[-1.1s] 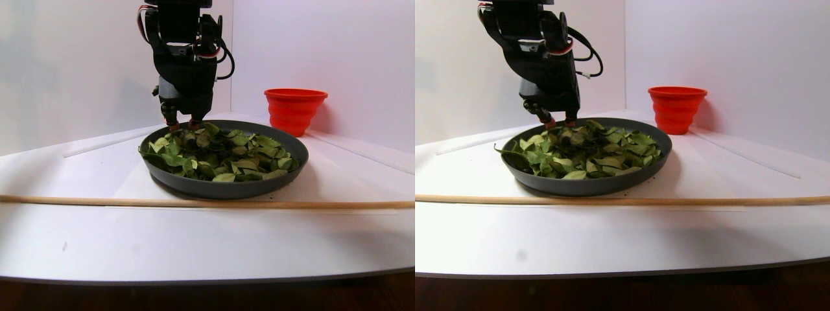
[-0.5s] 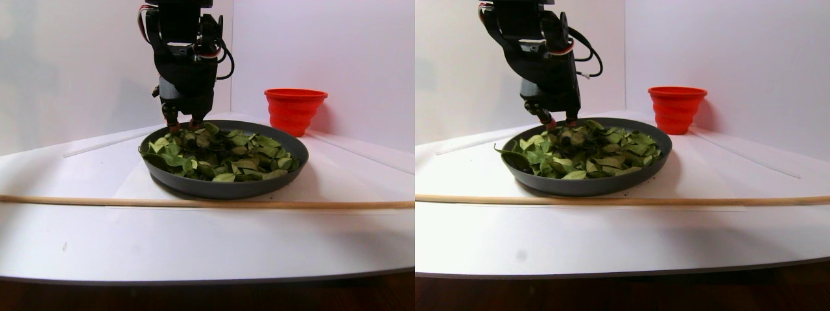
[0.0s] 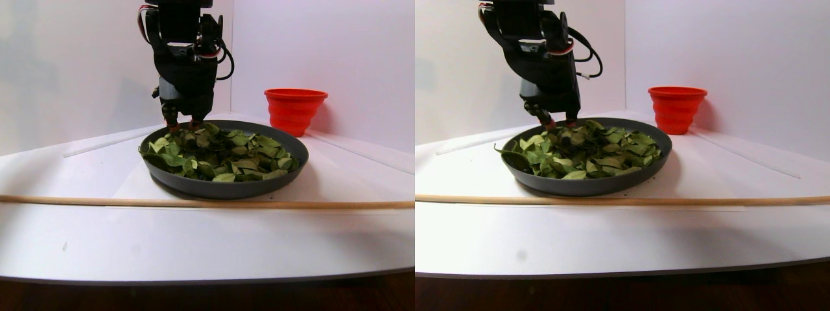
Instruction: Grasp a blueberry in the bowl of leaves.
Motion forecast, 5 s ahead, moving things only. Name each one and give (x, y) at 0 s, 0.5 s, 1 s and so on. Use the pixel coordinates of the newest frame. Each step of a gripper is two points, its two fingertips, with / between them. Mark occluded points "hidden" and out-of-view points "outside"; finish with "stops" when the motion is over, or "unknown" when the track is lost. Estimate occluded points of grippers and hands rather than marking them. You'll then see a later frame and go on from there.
black robot gripper: (175, 131)/(195, 128) (174, 131)/(196, 128) (174, 131)/(196, 128) (177, 133)/(200, 130) (180, 135)/(203, 133) (180, 138)/(204, 135) (179, 140)/(205, 137) stops

